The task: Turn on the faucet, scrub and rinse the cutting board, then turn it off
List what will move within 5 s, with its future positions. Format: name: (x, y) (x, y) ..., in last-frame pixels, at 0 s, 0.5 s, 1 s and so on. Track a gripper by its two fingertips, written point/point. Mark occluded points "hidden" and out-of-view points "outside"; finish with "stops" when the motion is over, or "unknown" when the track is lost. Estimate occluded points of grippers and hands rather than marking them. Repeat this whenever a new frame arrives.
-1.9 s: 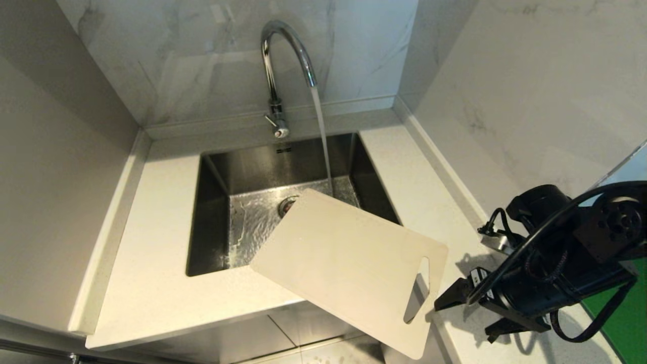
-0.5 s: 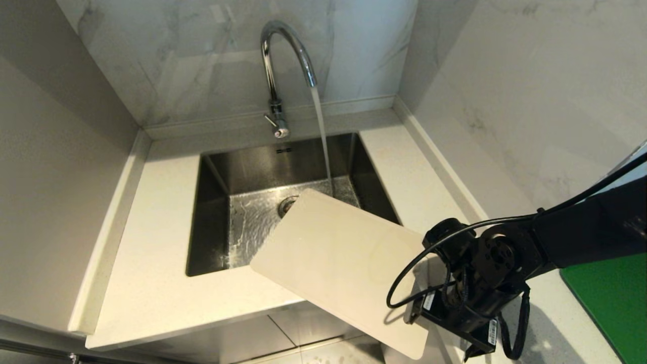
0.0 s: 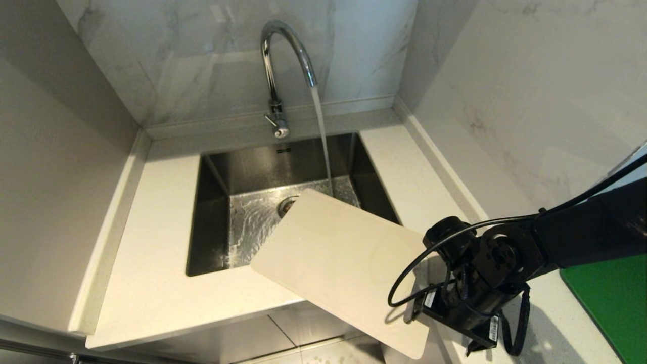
robot's right gripper: (415, 317)/(471, 345) (412, 312)/(466, 338) (411, 314)/(465, 336) (397, 323)/(452, 344) (381, 322)/(434, 343) (380, 317)/(432, 340) (383, 325)/(437, 350) (393, 330)/(448, 358) (393, 321)/(446, 349) (390, 323)/(442, 350) (386, 327)/(436, 353)

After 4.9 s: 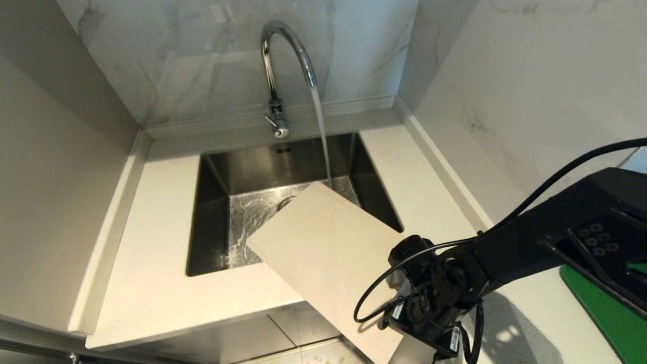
beige cutting board: (341, 268) (339, 269) (338, 271) (339, 271) (346, 268) (348, 257) (366, 230) (389, 202) (394, 193) (411, 184) (437, 176)
robot's right gripper: (387, 327)/(437, 354) (386, 327)/(425, 346) (395, 325)/(409, 333) (399, 308)/(413, 315) (412, 289)/(425, 295) (412, 266)/(423, 271) (415, 224)/(424, 230) (423, 196)/(426, 199) (435, 169)/(438, 173) (454, 160)/(458, 164) (499, 128)/(503, 133)

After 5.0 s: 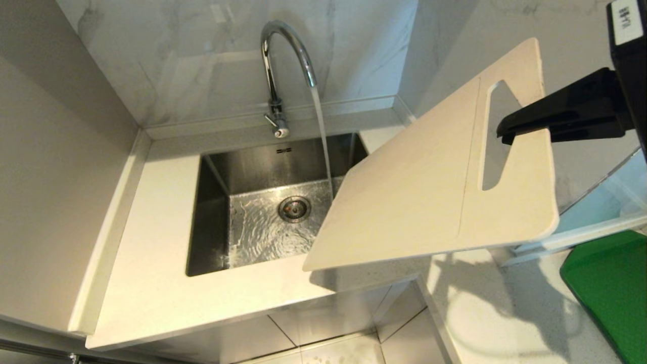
beige cutting board: (437, 176) (448, 185) (459, 194) (468, 200) (454, 210) (400, 210) (356, 194) (355, 195) (378, 211) (414, 210) (435, 217)
robot's left gripper: outside outside outside outside outside outside outside outside outside outside (41, 268)/(42, 269)
robot's right gripper: (499, 128)/(503, 133) (521, 116)/(524, 121) (526, 114)/(529, 119) (541, 118)/(544, 123) (529, 139)/(532, 144) (432, 150)/(435, 154) (394, 139)/(396, 142) (392, 150)/(395, 152) (427, 157)/(430, 160) (460, 147)/(464, 151) (490, 156)/(494, 160)

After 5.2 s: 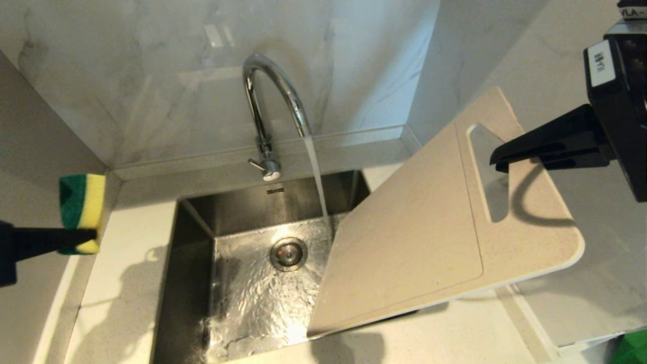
beige cutting board: (442, 225) (434, 227) (426, 228) (432, 227) (443, 225) (458, 227) (467, 229) (469, 225) (464, 225) (464, 238) (476, 243)
yellow and green sponge: (82, 213) (179, 191) (275, 168) (323, 193) (362, 226) (361, 262) (346, 301) (307, 329) (302, 290) (324, 233) (345, 254)
robot's left gripper: (97, 238)/(98, 238) (204, 195)/(205, 195) (280, 189)/(281, 189) (343, 222)/(344, 222) (361, 252)/(362, 252) (373, 279)/(374, 279) (344, 329)/(346, 330) outside (301, 311)/(302, 312) (337, 242)/(337, 242) (355, 269)/(356, 269)
robot's right gripper: (494, 157)/(497, 161) (490, 156)/(493, 160) (481, 160)/(484, 165) (480, 159)/(484, 164) (492, 152)/(495, 157) (503, 148)/(506, 153) (509, 143)/(512, 149) (513, 137)/(516, 142) (512, 142)/(515, 147) (512, 151)/(515, 157) (521, 145)/(523, 152)

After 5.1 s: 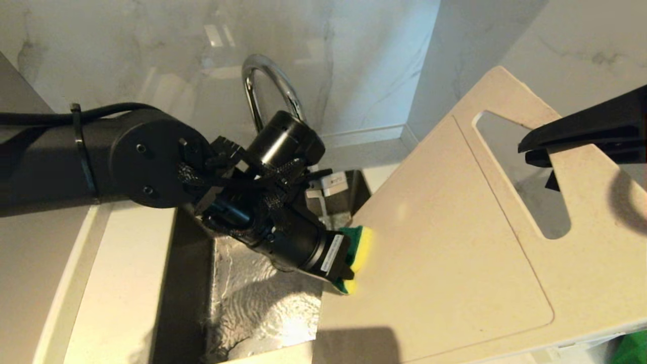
beige cutting board: (479, 245) (472, 244) (458, 236) (460, 249) (510, 302) (516, 318) (502, 325) (481, 331) (422, 336) (384, 338) (360, 341)
yellow and green sponge: (351, 260) (310, 291) (265, 295) (247, 255) (247, 250) (249, 248) (248, 250) (246, 253) (248, 251) (251, 250) (254, 252)
robot's left gripper: (350, 281)/(351, 282) (309, 315)/(310, 315) (264, 316)/(265, 317) (249, 276)/(249, 277) (248, 272)/(249, 272) (250, 269)/(251, 269) (249, 271)/(250, 271) (248, 275)/(248, 275) (249, 274)/(250, 274) (252, 272)/(253, 272) (254, 274)/(255, 274)
robot's right gripper: (524, 142)/(526, 148) (525, 136)/(528, 142) (517, 139)/(520, 146) (509, 161)/(512, 166) (582, 246)/(586, 251) (597, 284)/(602, 286) (626, 317)/(631, 317) (602, 341)/(608, 340) (532, 349)/(540, 347) (487, 338)/(495, 336) (467, 345)/(475, 344)

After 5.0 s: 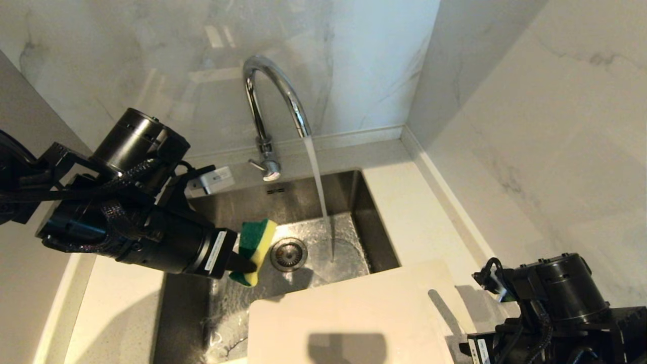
yellow and green sponge: (254, 252) (257, 256) (259, 255) (257, 253) (255, 252) (247, 257) (240, 264) (234, 278) (227, 287) (221, 282) (209, 287)
robot's left gripper: (254, 274)/(255, 274) (258, 277)/(259, 278) (260, 276)/(261, 276) (259, 275)/(260, 275) (256, 274)/(257, 274) (249, 282)/(250, 282) (242, 288)/(243, 289) (235, 308)/(236, 308) (230, 316)/(231, 317) (225, 310)/(226, 311) (215, 315)/(216, 315)
robot's right gripper: (467, 345)/(475, 344) (454, 348)/(490, 345) (457, 341)/(490, 340) (540, 329)/(542, 329) outside outside outside outside outside outside outside

